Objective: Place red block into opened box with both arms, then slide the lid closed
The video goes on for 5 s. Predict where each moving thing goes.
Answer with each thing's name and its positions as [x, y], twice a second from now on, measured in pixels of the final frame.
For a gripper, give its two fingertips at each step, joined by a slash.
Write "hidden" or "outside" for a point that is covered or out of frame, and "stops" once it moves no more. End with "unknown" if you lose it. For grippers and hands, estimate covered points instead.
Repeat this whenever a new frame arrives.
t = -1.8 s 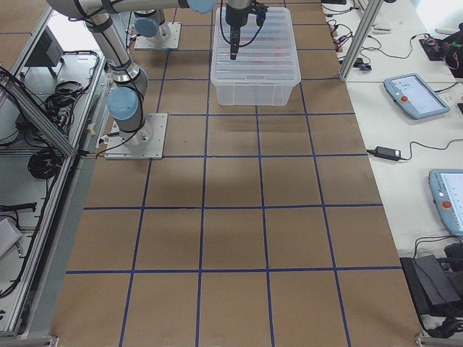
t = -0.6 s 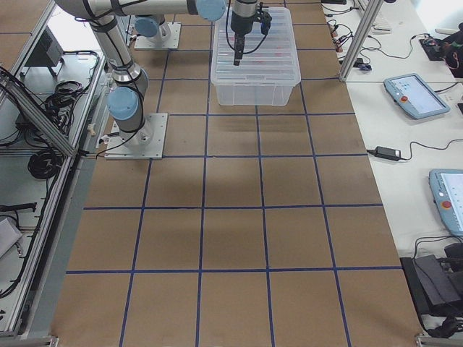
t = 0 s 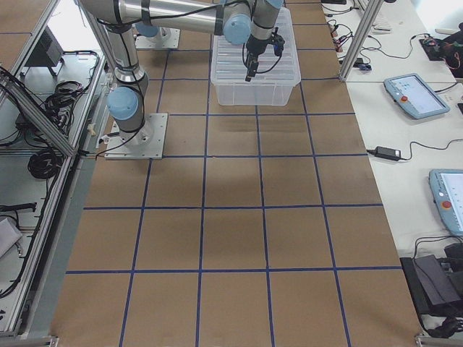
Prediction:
clear plastic lid: [255, 45] [255, 45] [255, 45] [256, 46] [256, 52] [256, 58] [257, 63] [257, 68] [257, 71] stops
robot's left gripper: outside outside outside outside/[257, 3] [256, 8]/[255, 15] [257, 13]/[257, 19] [259, 13]/[259, 16] outside outside [264, 13]/[264, 17] [260, 27]/[260, 30]
robot's right gripper: [247, 66]/[247, 80] [257, 72]/[257, 86] [258, 79]/[259, 93] [260, 81]/[261, 95] [262, 87]/[262, 101] [264, 92]/[265, 107] [266, 102]/[268, 118] [267, 110]/[269, 126] [268, 114]/[271, 130] [268, 115]/[272, 131] [267, 119]/[271, 136]

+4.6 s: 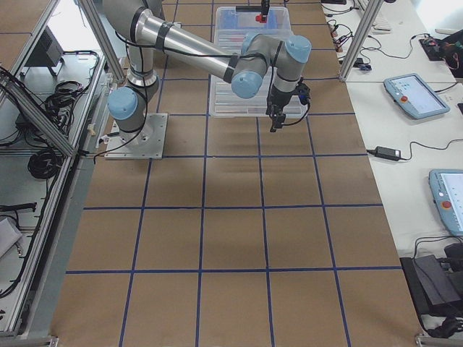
robot's left gripper: [264, 15]/[264, 19] [259, 28]/[259, 31] [255, 34]/[256, 38] [255, 39]/[256, 42] [258, 31]/[260, 38] [262, 16]/[263, 25] outside/[260, 7] outside stops
robot's right gripper: [268, 115]/[272, 132] [267, 119]/[271, 136] [269, 112]/[273, 130] [266, 112]/[270, 130] [266, 115]/[270, 133] [266, 116]/[270, 134] [266, 116]/[270, 134] [267, 113]/[271, 130] [262, 124]/[264, 142] stops

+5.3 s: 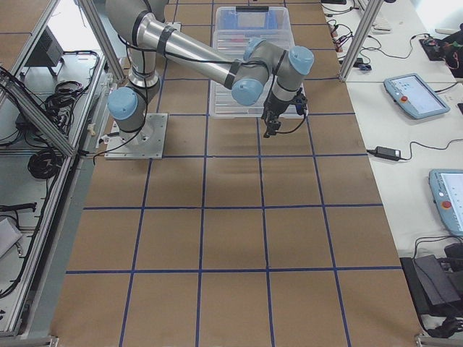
clear plastic lid: [257, 72] [257, 66] [257, 59] [256, 49] [256, 45] stops
robot's right gripper: [263, 120]/[266, 137] [264, 112]/[266, 128] [266, 100]/[266, 116] [265, 90]/[265, 105] [265, 87]/[264, 101] [265, 86]/[264, 100] [266, 79]/[265, 93] [249, 54]/[247, 69] [242, 50]/[240, 64] stops

